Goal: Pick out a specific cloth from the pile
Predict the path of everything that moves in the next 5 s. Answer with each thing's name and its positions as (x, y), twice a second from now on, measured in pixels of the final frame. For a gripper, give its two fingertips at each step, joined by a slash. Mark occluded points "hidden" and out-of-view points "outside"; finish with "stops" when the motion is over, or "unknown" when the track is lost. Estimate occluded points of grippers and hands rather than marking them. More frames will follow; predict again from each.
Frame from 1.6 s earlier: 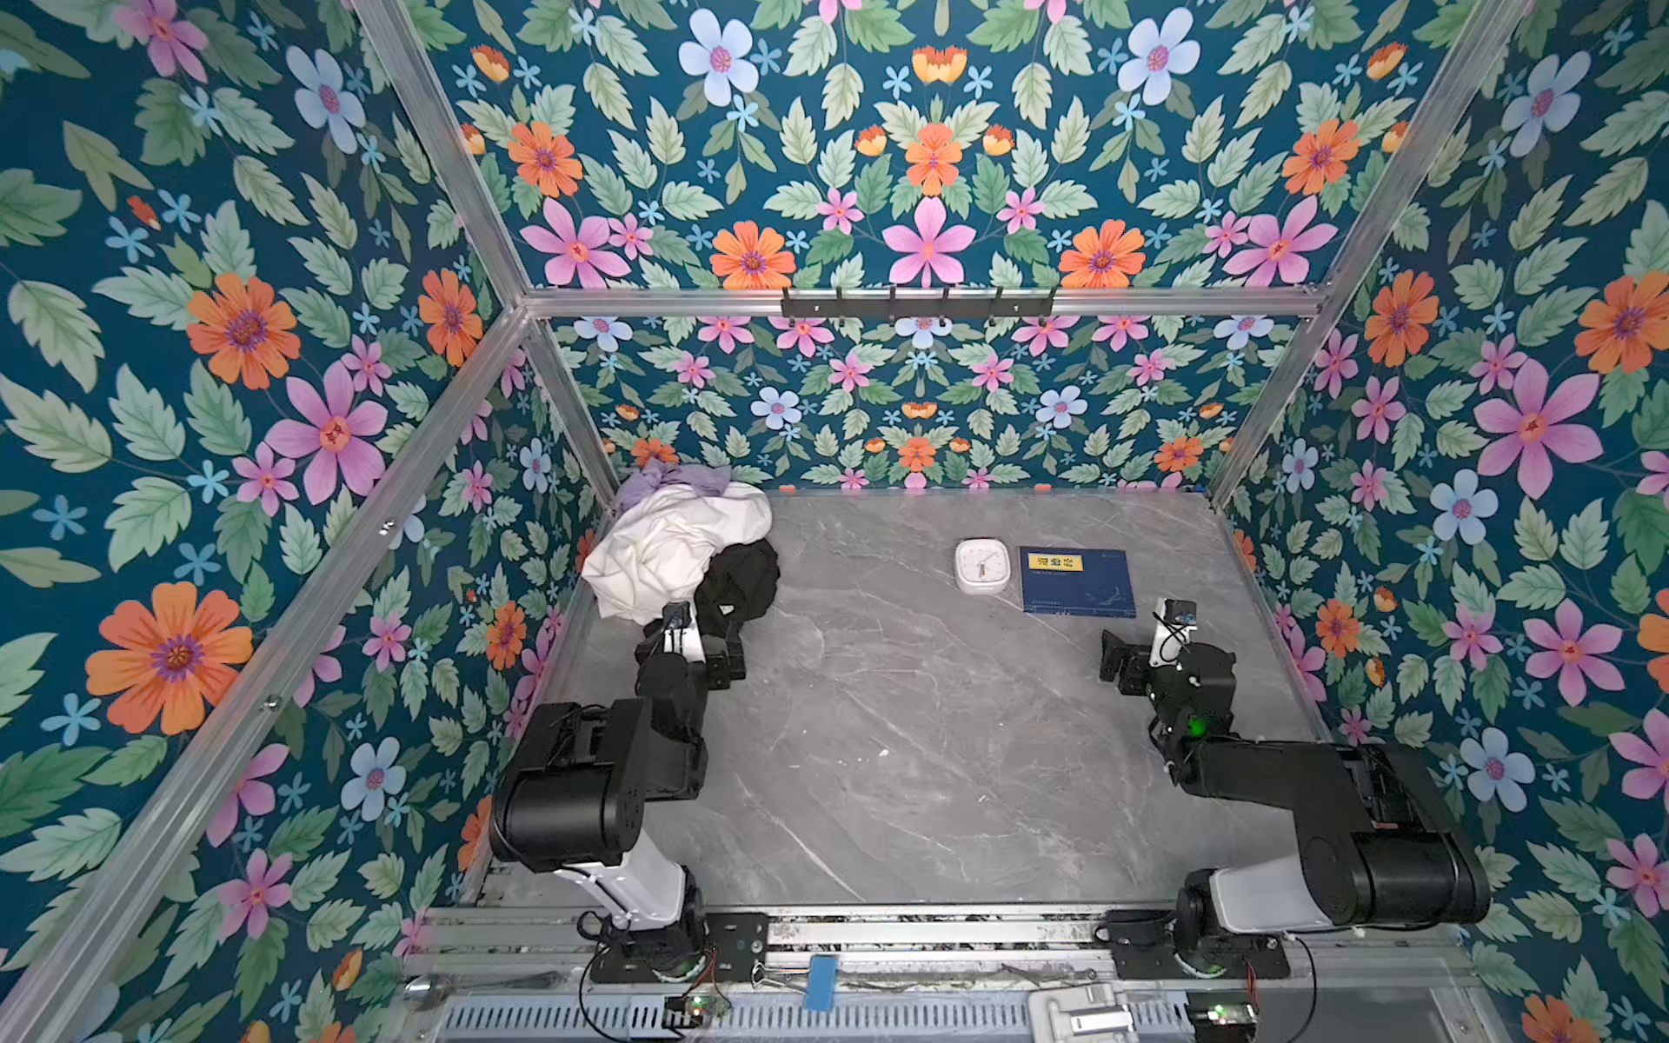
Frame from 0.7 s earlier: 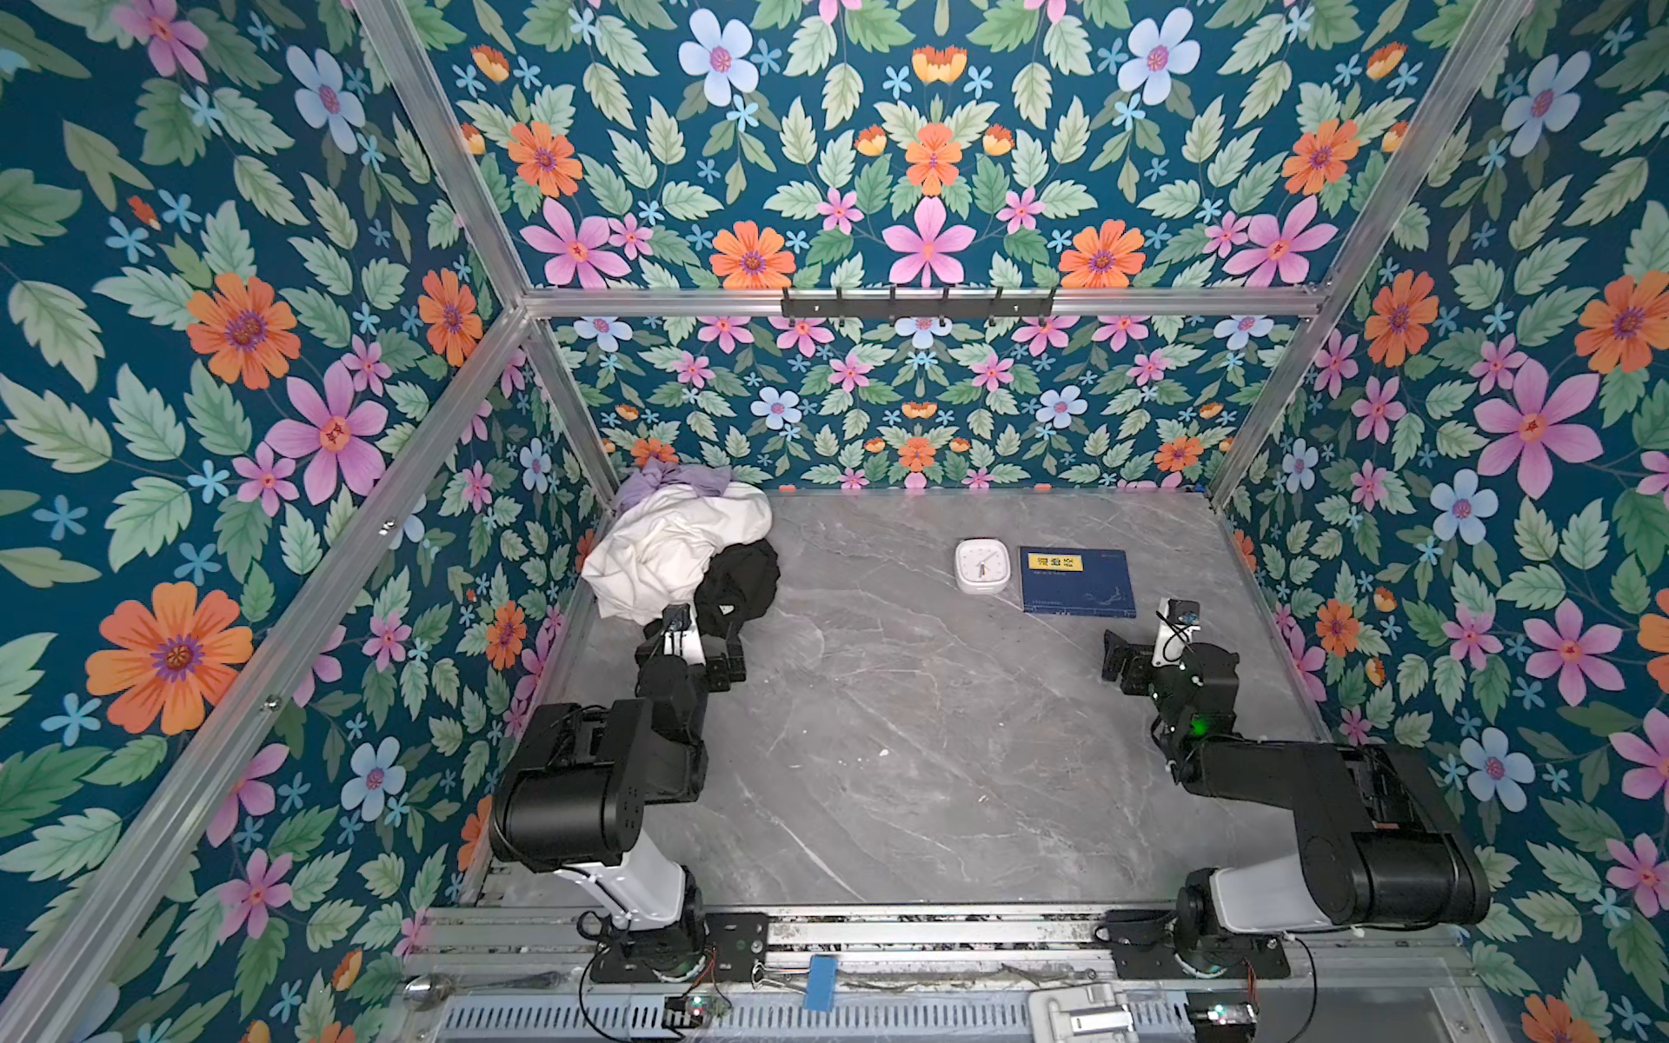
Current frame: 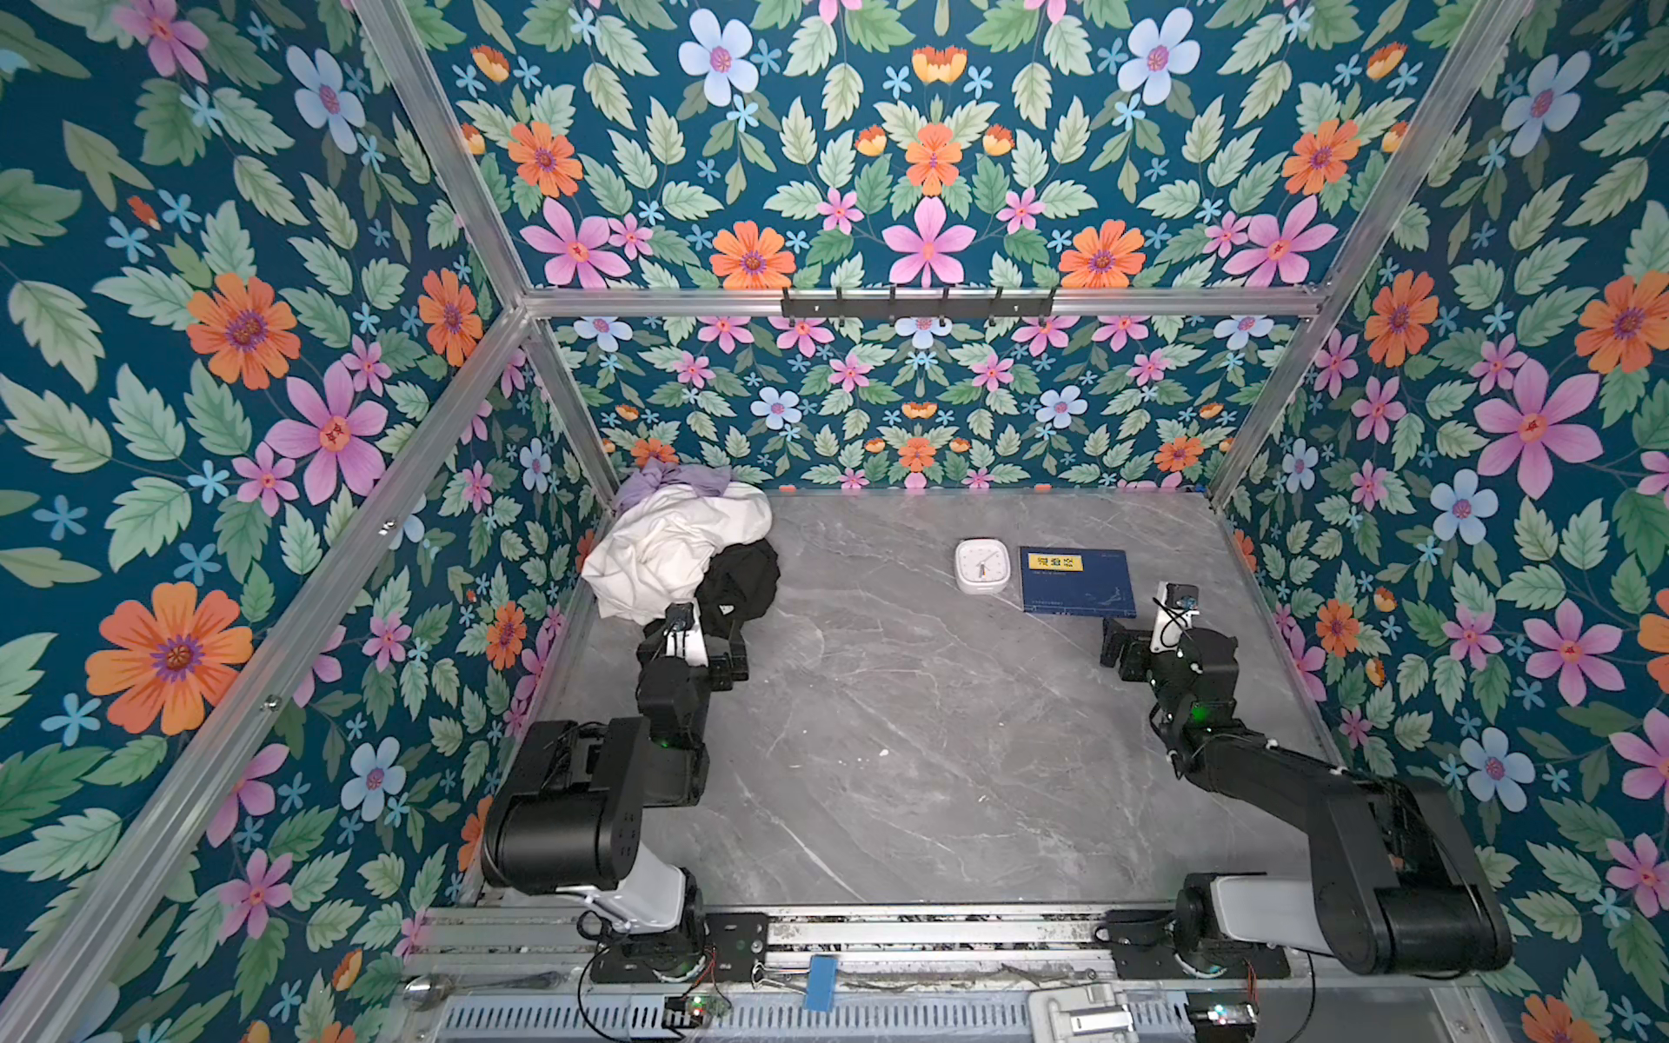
robot's left gripper: (671, 624)/(735, 622) (654, 554)/(718, 537) (687, 543)/(742, 530) (713, 554)/(758, 547) (728, 560)/(743, 558) (728, 546)/(728, 546) (724, 517)/(724, 517) (726, 502)/(726, 502) stops
robot's right gripper: (1106, 616)/(1169, 617) (1068, 586)/(1128, 591) (972, 604)/(1026, 602) (926, 616)/(978, 609) (922, 617)/(973, 609) (918, 619)/(970, 611) (902, 619)/(951, 604) (836, 593)/(868, 576) (779, 584)/(807, 558) (763, 571)/(792, 550) (762, 558)/(762, 558)

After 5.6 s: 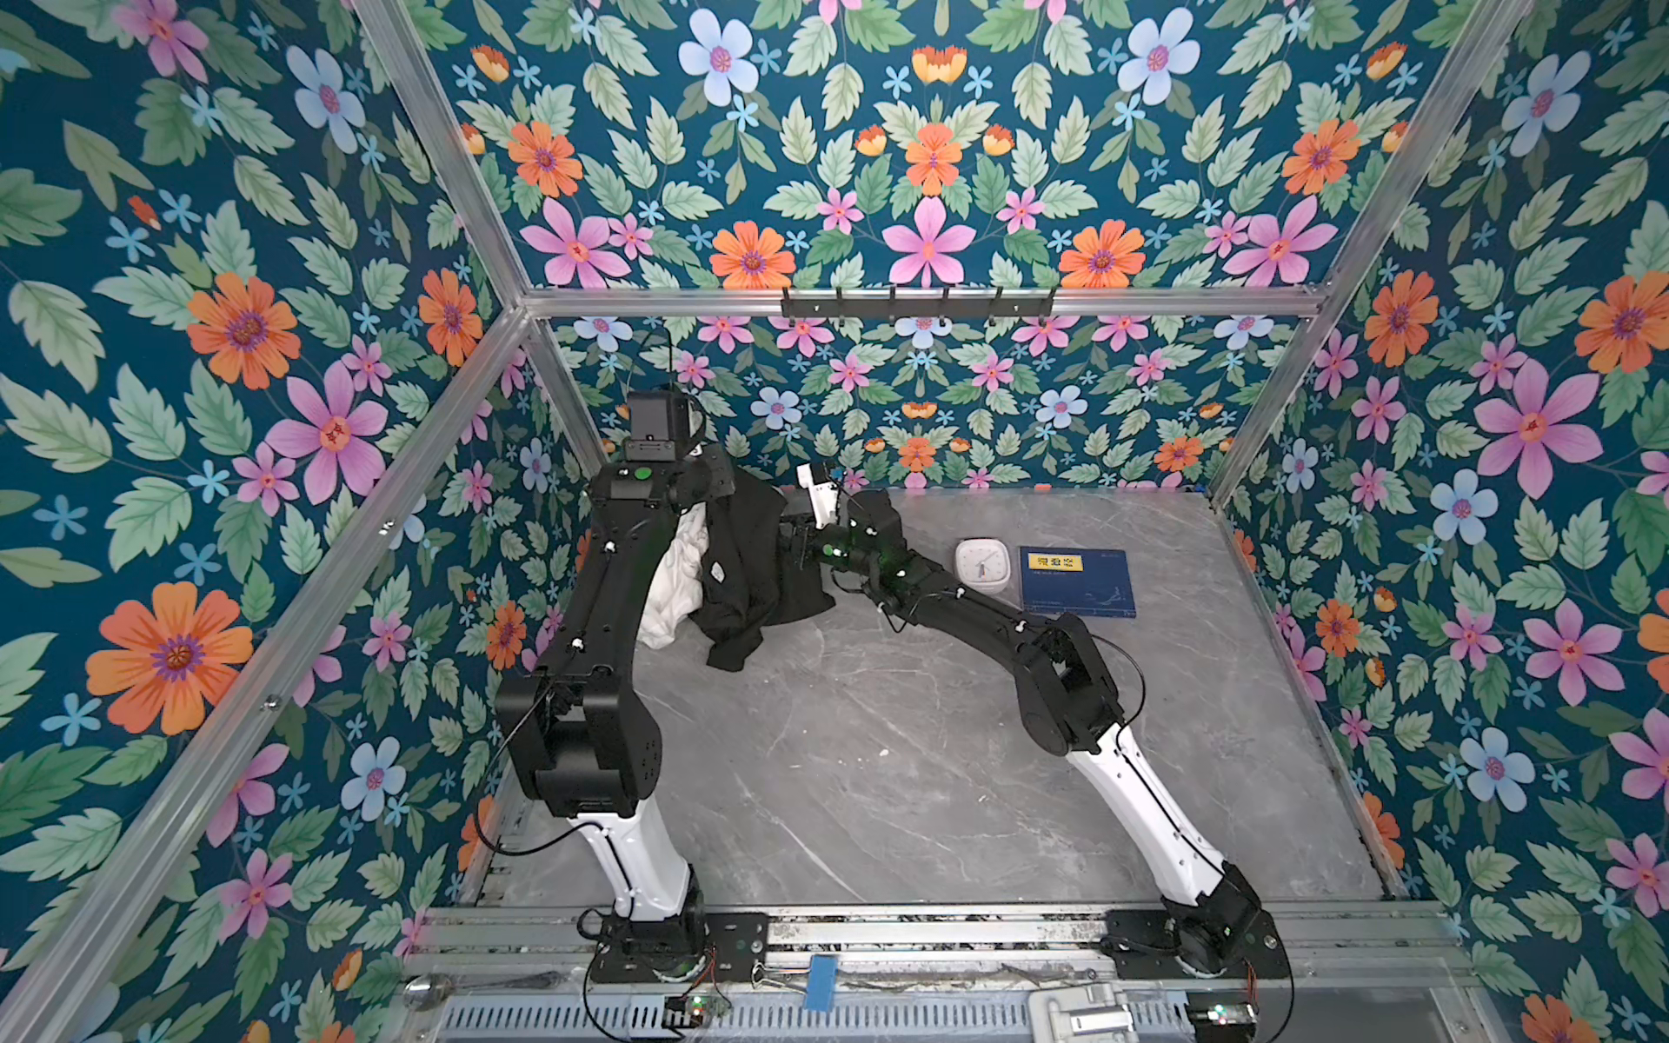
black cloth: (756, 561) (766, 547) (772, 542) (788, 550) (809, 565) (867, 656) (884, 699) (885, 718) (881, 724) (876, 726) (894, 731)
robot's left gripper: (717, 466)/(717, 466) (718, 425)/(718, 425) (737, 424)/(737, 424) (757, 431)/(757, 431) (783, 457)/(784, 457) (840, 547)/(841, 547) (867, 608)/(867, 608) (866, 650)/(867, 650) (819, 651)/(847, 633) (745, 647)/(787, 621) (739, 650)/(782, 624)
robot's right gripper: (759, 520)/(759, 520) (749, 474)/(749, 474) (752, 458)/(752, 458) (769, 456)/(770, 455) (802, 473)/(802, 473) (860, 565)/(861, 565) (923, 620)/(923, 620) (913, 652)/(913, 651) (871, 647)/(871, 646) (802, 697)/(803, 696) (819, 745)/(831, 728)

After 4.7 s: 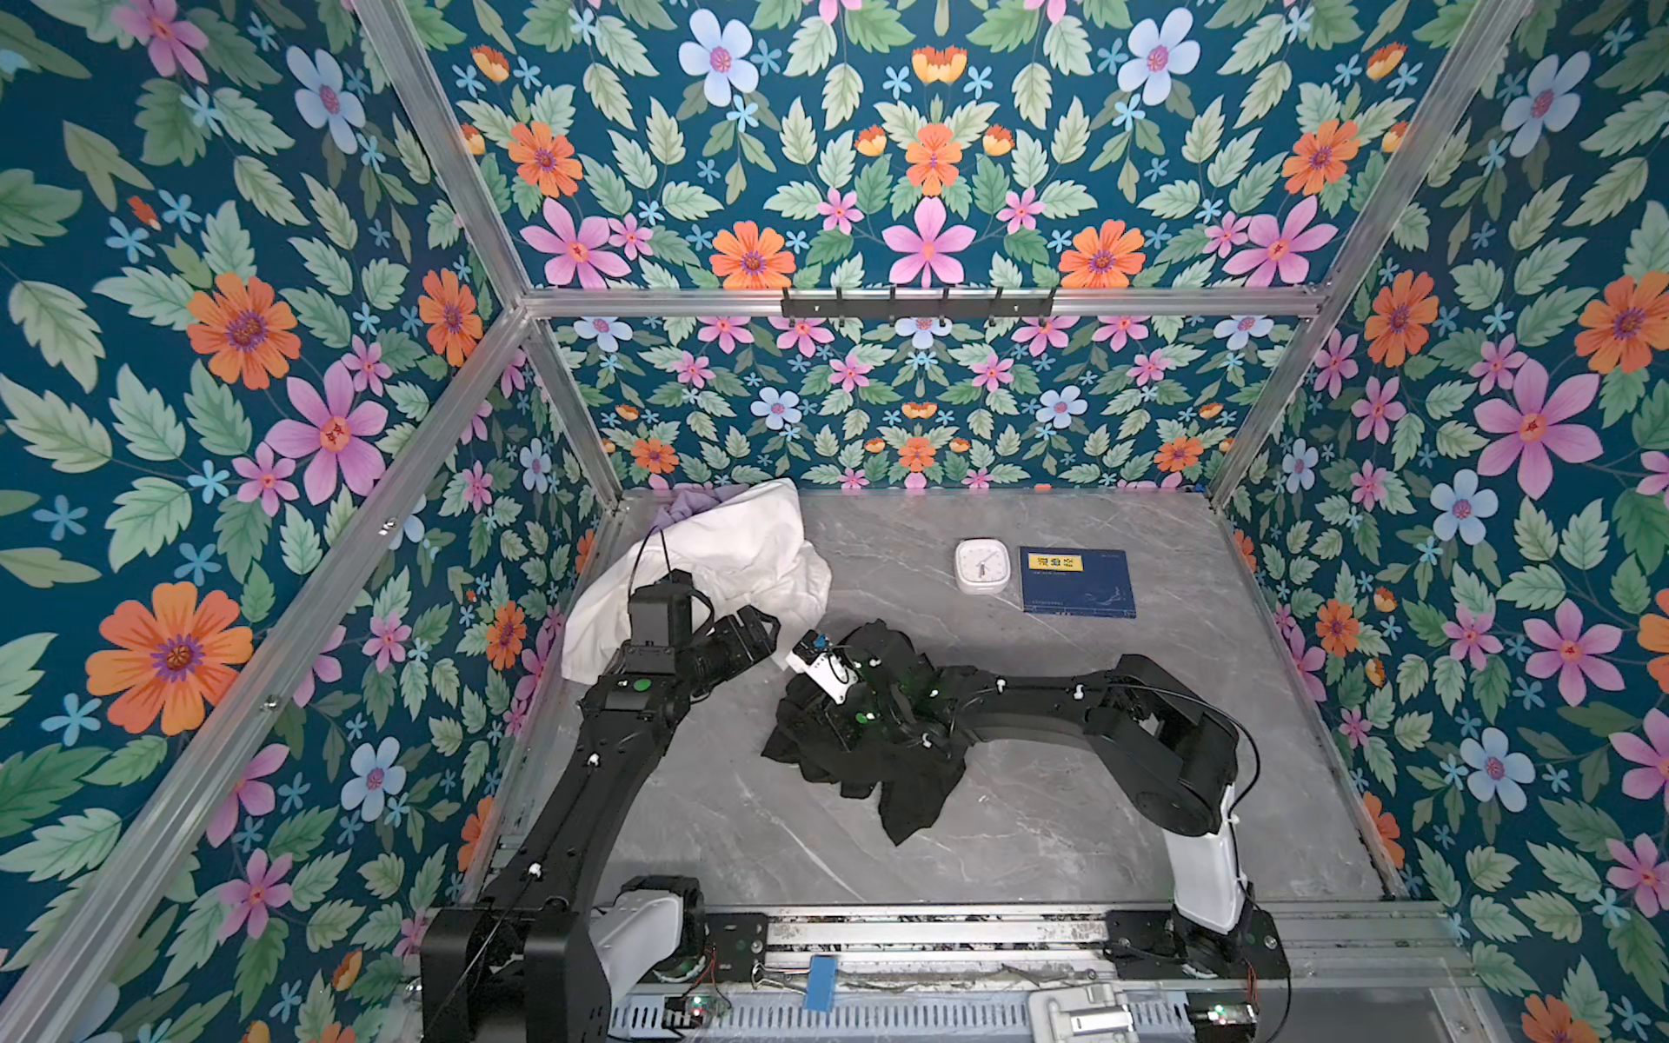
black cloth: (874, 727) (907, 733) (914, 735) (915, 735) (915, 735) (915, 735) (914, 733) (908, 726) (901, 717) stops
robot's left gripper: (740, 649)/(782, 622) (739, 651)/(782, 625) (740, 652)/(782, 626) (736, 645)/(779, 621) (777, 646)/(818, 628) (833, 692)/(870, 677) (838, 712)/(872, 696) (834, 710)/(868, 695) (827, 720)/(862, 704) (809, 714)/(849, 702) (741, 639)/(795, 633)
robot's right gripper: (794, 722)/(802, 710) (838, 752)/(851, 732) (832, 738)/(851, 708) (832, 725)/(854, 688) (910, 740)/(941, 706) (974, 812)/(1018, 808) (955, 767)/(997, 778) (931, 746)/(972, 751) (925, 730)/(965, 732) (934, 707)/(978, 706) (1026, 673)/(1091, 653)

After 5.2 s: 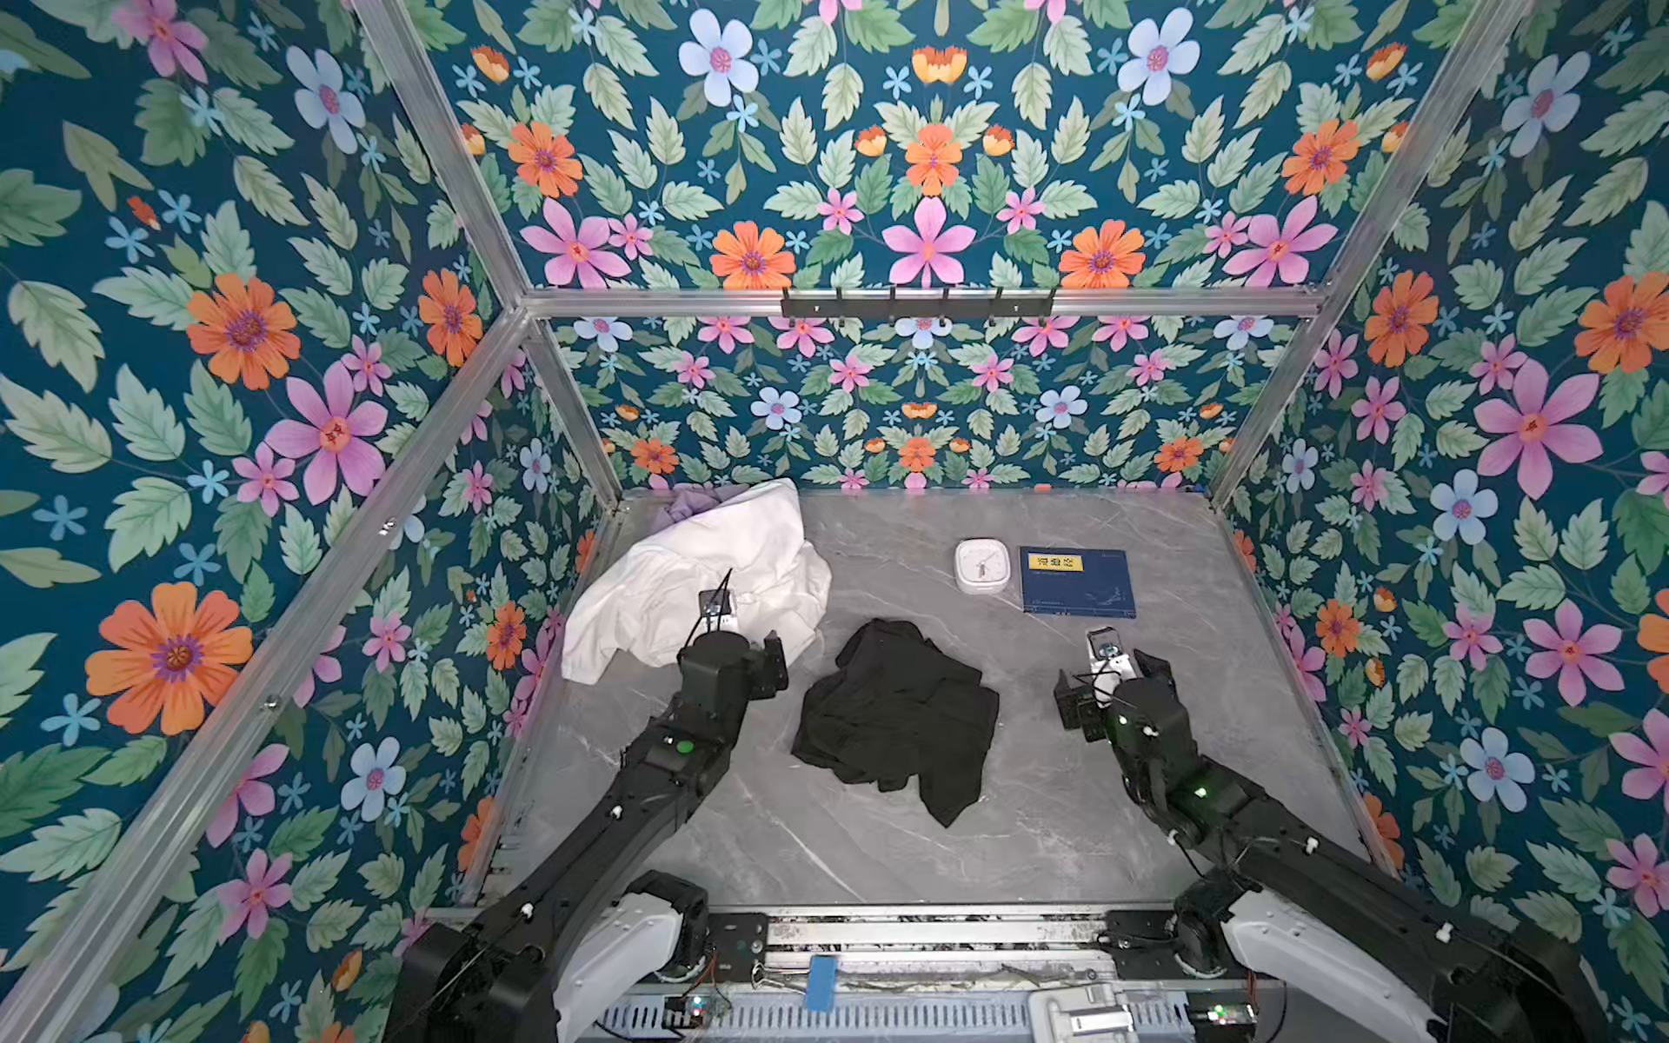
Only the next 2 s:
robot's left gripper: (720, 642)/(776, 636) (667, 658)/(714, 652) (678, 632)/(720, 630) (664, 633)/(726, 627) (664, 632)/(726, 626)
robot's right gripper: (1063, 672)/(1129, 652) (1104, 657)/(1165, 650) (1102, 638)/(1162, 635) stops

